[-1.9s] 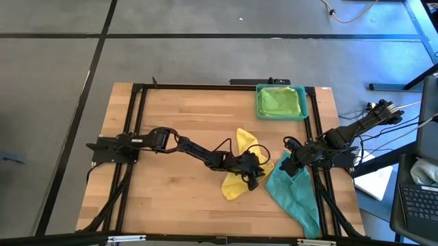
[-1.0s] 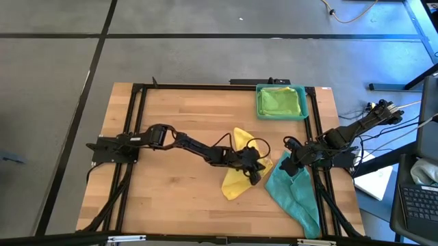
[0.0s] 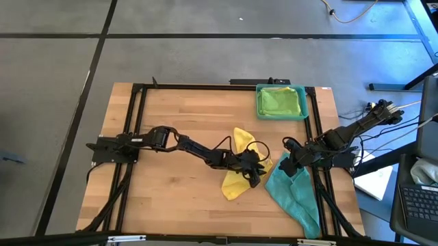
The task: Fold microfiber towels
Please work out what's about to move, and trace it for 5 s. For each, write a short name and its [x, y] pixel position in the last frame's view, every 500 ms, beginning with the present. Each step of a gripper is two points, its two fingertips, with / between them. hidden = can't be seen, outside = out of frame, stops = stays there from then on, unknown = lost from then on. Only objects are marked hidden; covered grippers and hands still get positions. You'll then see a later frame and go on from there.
yellow microfiber towel: [245, 166] [244, 166] [244, 166] [239, 165] [236, 165] [235, 165] [225, 164] [214, 163] stops
robot's left gripper: [264, 169]/[266, 173] [262, 169]/[263, 173] [261, 173]/[261, 173] [255, 169]/[255, 169] [241, 157]/[241, 157] [211, 153]/[211, 153] [194, 149]/[194, 149] [175, 155]/[175, 155] [175, 153]/[176, 154] [185, 158]/[187, 163] [208, 188]/[207, 194]
robot's right gripper: [279, 169]/[281, 167] [279, 169]/[281, 167] [279, 169]/[281, 168] [278, 168]/[280, 167] [275, 162]/[277, 161] [270, 163]/[272, 161] [250, 166]/[252, 164] [247, 167]/[248, 165] [242, 168]/[243, 167] [248, 173]/[248, 171] [255, 155]/[253, 152]

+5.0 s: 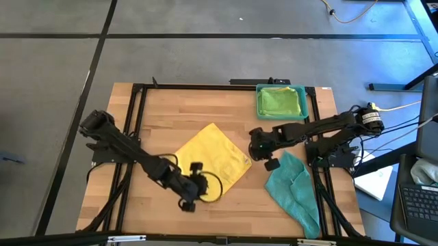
robot's left gripper: [208, 188]/[207, 194] [208, 205]/[206, 210] [209, 202]/[206, 207] [211, 202]/[208, 206] [213, 199]/[212, 199] [210, 208]/[210, 208] [211, 200]/[209, 207] [214, 197]/[212, 205] [212, 199]/[210, 205] [214, 205]/[214, 205] [206, 199]/[206, 199]
robot's right gripper: [255, 155]/[253, 152] [255, 156]/[254, 153] [251, 156]/[251, 153] [251, 156]/[251, 153] [251, 158]/[251, 154] [252, 161]/[252, 157] [252, 161]/[252, 158] [254, 168]/[253, 164] [253, 168]/[252, 165] [252, 166]/[251, 162] [250, 170]/[249, 166]

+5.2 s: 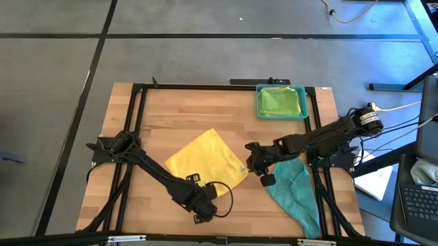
yellow microfiber towel: [207, 167] [203, 166] [201, 165] [200, 165] [199, 165] [198, 163] [197, 161] [196, 160] [194, 161] [192, 162] [189, 163]
robot's left gripper: [203, 199]/[203, 199] [194, 194]/[194, 194] [190, 190]/[190, 190] [188, 182]/[188, 182] [183, 182]/[183, 182] [185, 176]/[185, 176] [182, 164]/[182, 164] [180, 167]/[180, 167] [174, 174]/[174, 174] [158, 181]/[158, 181] [157, 175]/[157, 175]
robot's right gripper: [249, 172]/[248, 168] [242, 183]/[236, 173] [241, 188]/[235, 178] [237, 189]/[232, 178] [236, 190]/[232, 179] [235, 190]/[231, 179] [233, 191]/[229, 179] [230, 182]/[229, 178] [224, 174]/[224, 174] [216, 157]/[216, 157] [216, 153]/[216, 153]

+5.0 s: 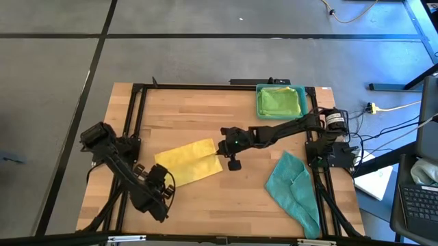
yellow microfiber towel: [189, 163] [188, 159] [187, 159] [186, 159] [185, 158] stops
robot's left gripper: [157, 175]/[157, 175] [159, 167]/[159, 167] [154, 162]/[154, 162] [157, 161]/[157, 161] [156, 161]/[156, 161] [155, 162]/[157, 163] [151, 161]/[155, 164] [153, 174]/[157, 176] [161, 180]/[163, 184] [167, 177]/[171, 185] [166, 174]/[170, 183]
robot's right gripper: [216, 153]/[216, 153] [214, 140]/[214, 140] [208, 140]/[208, 140] [211, 138]/[211, 138] [210, 134]/[210, 133] [211, 132]/[211, 130] [213, 140]/[214, 135] [218, 161]/[217, 157] [215, 158]/[212, 153] [220, 162]/[217, 157] [216, 162]/[214, 157]

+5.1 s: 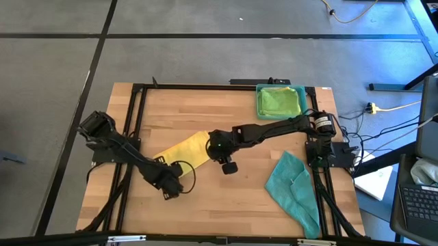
yellow microfiber towel: [183, 156] [196, 148] [204, 144] stops
robot's left gripper: [166, 175]/[169, 184] [169, 174]/[174, 183] [200, 166]/[207, 170] [183, 158]/[186, 167] [178, 163]/[183, 170] [171, 163]/[178, 164] [178, 166]/[185, 166] [181, 167]/[188, 167] [187, 165]/[188, 166] [186, 161]/[186, 161] [178, 158]/[178, 158]
robot's right gripper: [214, 161]/[212, 156] [219, 164]/[218, 159] [243, 167]/[242, 162] [232, 171]/[231, 166] [227, 168]/[227, 163] [229, 175]/[228, 170] [229, 175]/[229, 170] [229, 175]/[229, 170] [227, 169]/[227, 164] [227, 168]/[227, 163] [226, 164]/[226, 158]

